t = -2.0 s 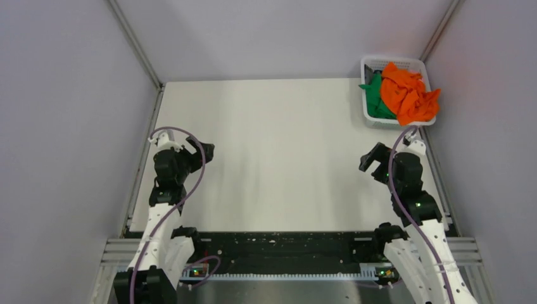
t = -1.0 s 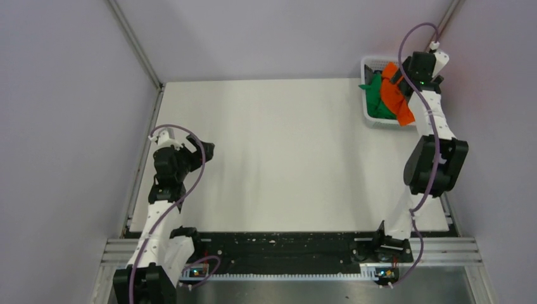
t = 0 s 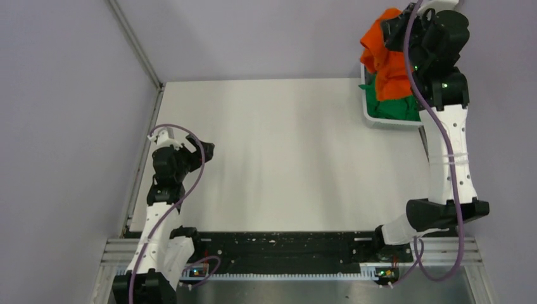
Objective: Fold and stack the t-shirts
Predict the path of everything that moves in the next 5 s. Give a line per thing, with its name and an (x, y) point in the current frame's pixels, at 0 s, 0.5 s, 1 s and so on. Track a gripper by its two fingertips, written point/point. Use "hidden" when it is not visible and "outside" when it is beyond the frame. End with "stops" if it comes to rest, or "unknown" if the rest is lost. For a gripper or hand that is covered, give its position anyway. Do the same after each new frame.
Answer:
orange t-shirt: (389, 57) (292, 126) (293, 172) (293, 173) (293, 174) (286, 178) (288, 169) (290, 168) (284, 184) (275, 176) (270, 171)
robot's left gripper: (195, 155)/(212, 144) (195, 154)/(212, 143) (222, 174)/(237, 164) (248, 189)/(263, 183) (263, 191)/(263, 191) (252, 191)/(252, 191) (232, 173)/(232, 173) (190, 147)/(190, 147) (178, 126)/(178, 126) (215, 135)/(215, 135) (225, 124)/(246, 118)
robot's right gripper: (386, 22)/(387, 23) (321, 103)/(326, 102) (329, 156)/(349, 160) (291, 161)/(312, 157) (262, 153)/(279, 149) (274, 153)/(274, 152) (339, 119)/(340, 119) (411, 114)/(411, 114) (408, 110)/(408, 110) (358, 158)/(358, 158) (352, 160)/(353, 160)

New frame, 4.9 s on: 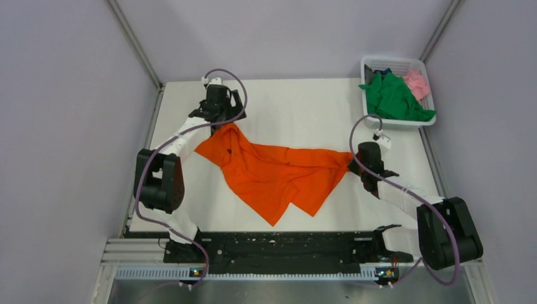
orange t-shirt: (270, 171) (270, 170) (270, 170) (270, 168) (284, 168) (280, 169) (292, 168) (289, 157) (289, 147) (289, 147) (288, 153)
robot's left gripper: (222, 119)/(243, 113) (257, 196)/(280, 201) (265, 218)/(280, 220) (258, 207)/(258, 207) (216, 145)/(216, 145) (217, 124)/(217, 124) (202, 81)/(202, 81) (219, 82)/(219, 82) (217, 91)/(237, 85) (251, 171)/(270, 165) (239, 187)/(258, 177)
robot's right gripper: (352, 161)/(352, 161) (354, 159)/(354, 160) (355, 162)/(355, 162) (354, 163)/(355, 163) (364, 125)/(364, 125) (407, 111)/(407, 111) (400, 103)/(400, 103) (357, 113)/(357, 113) (342, 96)/(366, 102) (325, 167)/(345, 173) (325, 168)/(343, 177)

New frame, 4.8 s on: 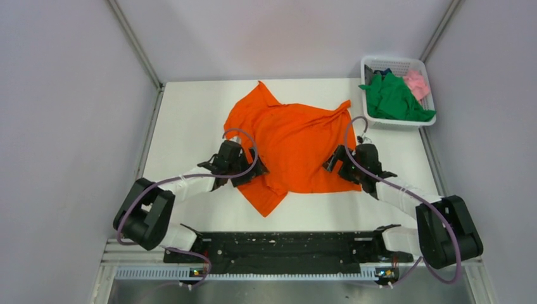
orange t-shirt: (289, 147) (285, 164) (285, 166) (285, 166) (285, 166) (285, 166) (285, 166) stops
robot's left gripper: (250, 181)/(268, 172) (214, 210)/(235, 199) (216, 193)/(239, 183) (248, 128)/(265, 117) (258, 112)/(273, 102) (256, 115)/(271, 105) (262, 107)/(276, 97) (278, 87)/(289, 77) (267, 100)/(284, 91) (263, 110)/(278, 99) (268, 106)/(283, 95)
robot's right gripper: (323, 165)/(341, 173) (334, 186)/(352, 197) (341, 183)/(360, 195) (327, 159)/(347, 165) (326, 170)/(346, 175) (327, 170)/(348, 175) (327, 172)/(348, 177) (328, 173)/(350, 177) (328, 171)/(350, 176) stops

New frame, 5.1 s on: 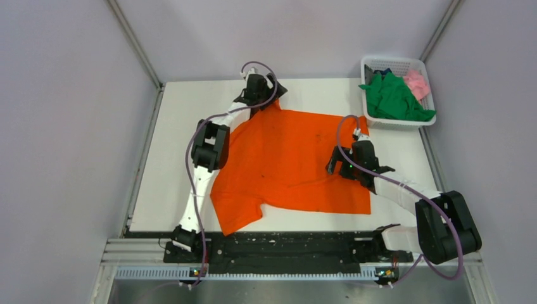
orange t-shirt: (285, 161) (285, 161) (284, 161) (284, 161) (278, 156) (277, 150) (276, 145) stops
robot's left gripper: (272, 102)/(286, 91) (280, 91)/(293, 82) (260, 79)/(279, 73) (248, 120)/(265, 113) (231, 119)/(247, 108) (224, 112)/(240, 100) (223, 134)/(242, 124) (219, 202)/(240, 193) (220, 218)/(232, 211) (230, 216)/(230, 216) (231, 214)/(231, 214)
robot's right gripper: (327, 168)/(348, 172) (328, 168)/(350, 173) (336, 174)/(359, 179) (337, 161)/(360, 168) (325, 134)/(346, 138) (319, 118)/(340, 122) (336, 131)/(359, 136) (344, 163)/(367, 170) (345, 168)/(368, 176) (346, 169)/(369, 177) (347, 181)/(367, 190)

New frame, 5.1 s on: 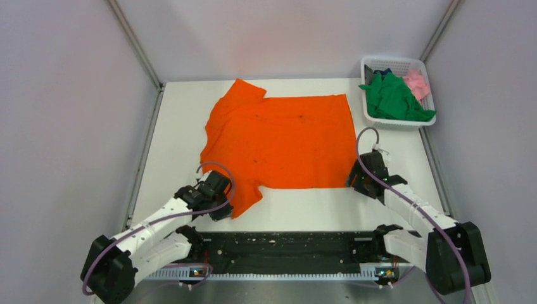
orange t-shirt: (276, 144) (276, 145) (278, 149) (280, 146) (281, 137) (282, 134) (282, 134) (282, 133) (282, 133) (279, 144) (274, 173)
robot's left gripper: (231, 214)/(231, 214) (229, 215)/(229, 215) (228, 217)/(228, 217) (245, 183)/(245, 183) (234, 146)/(234, 146) (233, 130)/(233, 130) (232, 122)/(235, 120) (225, 122)/(244, 111) (237, 144)/(254, 133) (232, 159)/(249, 148) (222, 188)/(240, 176)
robot's right gripper: (348, 183)/(363, 189) (353, 181)/(354, 182) (354, 191)/(354, 191) (353, 186)/(353, 186) (354, 162)/(355, 162) (357, 155)/(357, 155) (355, 152)/(356, 152) (343, 133)/(365, 143) (327, 147)/(348, 154) (328, 158)/(349, 164) (327, 190)/(348, 198)

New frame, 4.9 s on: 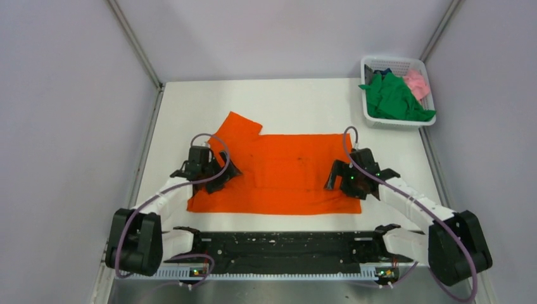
orange t-shirt: (274, 171) (269, 182) (269, 182) (269, 182) (269, 182) (269, 182) (269, 182) (270, 183) stops
robot's left gripper: (223, 186)/(240, 174) (218, 200)/(236, 187) (208, 158)/(228, 146) (215, 120)/(232, 114) (219, 128)/(229, 125) (221, 125)/(228, 123) (225, 126)/(225, 126) (225, 130)/(225, 130) (224, 130)/(224, 130) (224, 128)/(224, 128) (222, 148)/(222, 148)
robot's right gripper: (325, 187)/(347, 194) (332, 195)/(354, 205) (337, 172)/(359, 180) (339, 173)/(363, 180) (340, 170)/(364, 177) (340, 170)/(364, 177) (338, 165)/(362, 171) (334, 136)/(350, 141) (339, 138)/(347, 141) (341, 142)/(341, 142) (342, 149)/(343, 149)

